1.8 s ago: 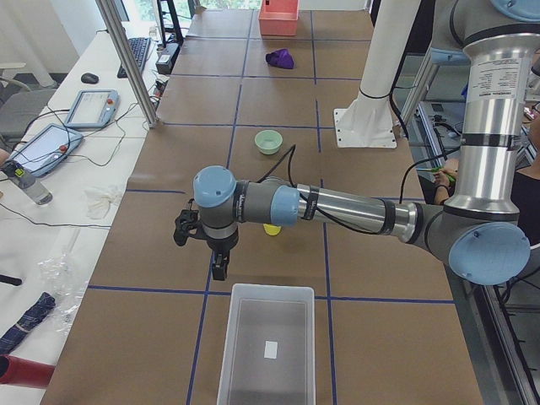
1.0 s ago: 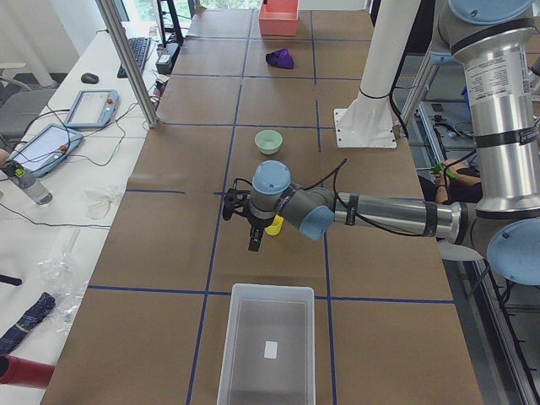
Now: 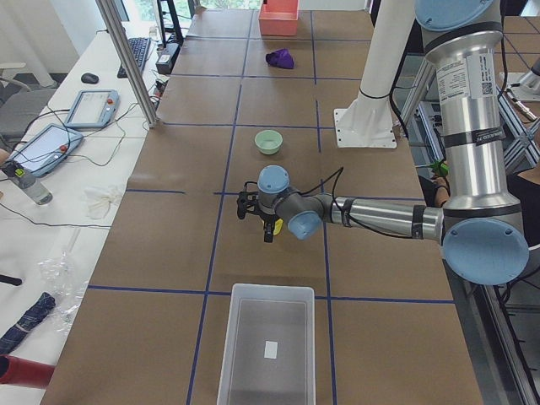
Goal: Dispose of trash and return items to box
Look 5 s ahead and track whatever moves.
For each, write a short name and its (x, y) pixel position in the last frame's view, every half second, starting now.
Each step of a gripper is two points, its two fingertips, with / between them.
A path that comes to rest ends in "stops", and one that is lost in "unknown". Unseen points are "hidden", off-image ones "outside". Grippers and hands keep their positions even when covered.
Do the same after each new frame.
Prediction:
yellow cup: (272, 224) (272, 224) (272, 224) (269, 213) (260, 204) (245, 202) (233, 212) (222, 222) (221, 231) (219, 249) (224, 270)
robot's left gripper: (268, 238)/(270, 216) (270, 239)/(272, 216) (274, 234)/(275, 221) (272, 221)/(272, 220) (263, 205)/(263, 205) (241, 207)/(242, 207) (226, 217)/(226, 217) (217, 229)/(217, 228) (215, 235)/(215, 234) (210, 258)/(210, 257) (215, 282)/(215, 281)
robot's right gripper: (266, 6)/outside (266, 6)/outside (266, 7)/(266, 1) (266, 8)/(266, 3) (265, 16)/(266, 12) (270, 34)/(270, 29) (277, 50)/(276, 43) (283, 60)/(281, 53) (287, 62)/(284, 54) (287, 62)/(285, 57) (284, 57)/(284, 56)

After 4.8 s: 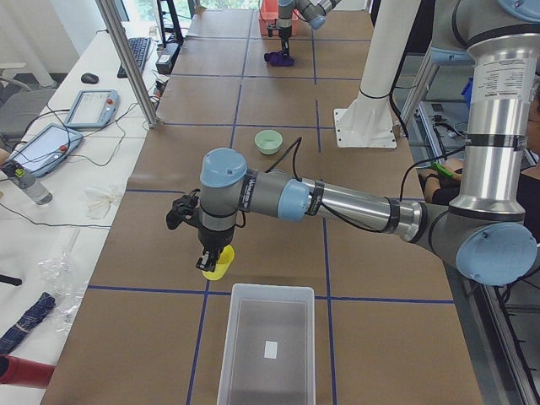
yellow cup: (218, 262) (232, 280) (247, 297) (262, 315) (265, 318) stops
purple cloth: (279, 59) (274, 44) (270, 29) (265, 14) (263, 7) (262, 2) (262, 1) (265, 2) (269, 6) (275, 12) (280, 18)
robot's left gripper: (212, 271)/(212, 270) (220, 295)/(221, 294) (240, 311)/(240, 310) (256, 325)/(257, 324) (264, 326)/(265, 325) (262, 330)/(266, 317) (243, 329)/(255, 298) (224, 292)/(234, 261) (231, 228)/(238, 201) (251, 200)/(253, 176) (263, 189)/(264, 166)
robot's right gripper: (286, 60)/(285, 58) (282, 48)/(281, 48) (276, 29)/(276, 29) (273, 13)/(273, 13) (271, 4)/(271, 4) outside outside outside outside (285, 2)/(284, 1) (285, 5)/(284, 2)

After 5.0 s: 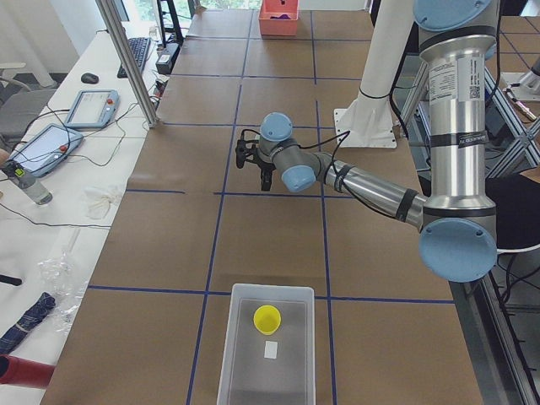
pale green bowl: hidden hidden (268, 142) (268, 142) (268, 142) (263, 139) (255, 134) (248, 129) (235, 148) (220, 181) (227, 236)
robot's left gripper: (264, 188)/(265, 165) (273, 173)/(272, 152) (276, 157)/(273, 140) (275, 155)/(273, 140) (275, 159)/(273, 146) (277, 157)/(275, 149) (272, 147)/(272, 147) (255, 139)/(255, 138) (236, 151)/(236, 150) (217, 193)/(217, 192) (205, 257)/(205, 256)
robot's right gripper: (284, 6)/(283, 2) (276, 3)/outside (272, 1)/outside (272, 2)/outside (272, 2)/outside (271, 2)/outside (271, 2)/outside (270, 3)/outside (268, 5)/outside stops

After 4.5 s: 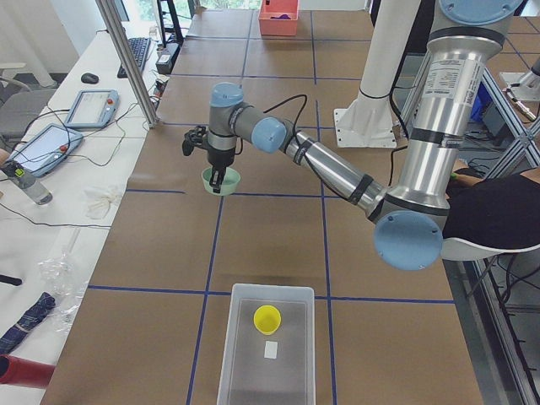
pale green bowl: (220, 181) (227, 236) (234, 292) (241, 348) (251, 366) (260, 383) stops
robot's left gripper: (217, 193)/(217, 192) (205, 257)/(205, 256) (219, 324)/(219, 323) (229, 365)/(229, 364) (247, 379)/(248, 378) (243, 392)/(255, 368) (219, 352)/(232, 321) (225, 300)/(234, 270) (230, 288)/(237, 258) (239, 297)/(247, 268) (241, 301)/(250, 271)

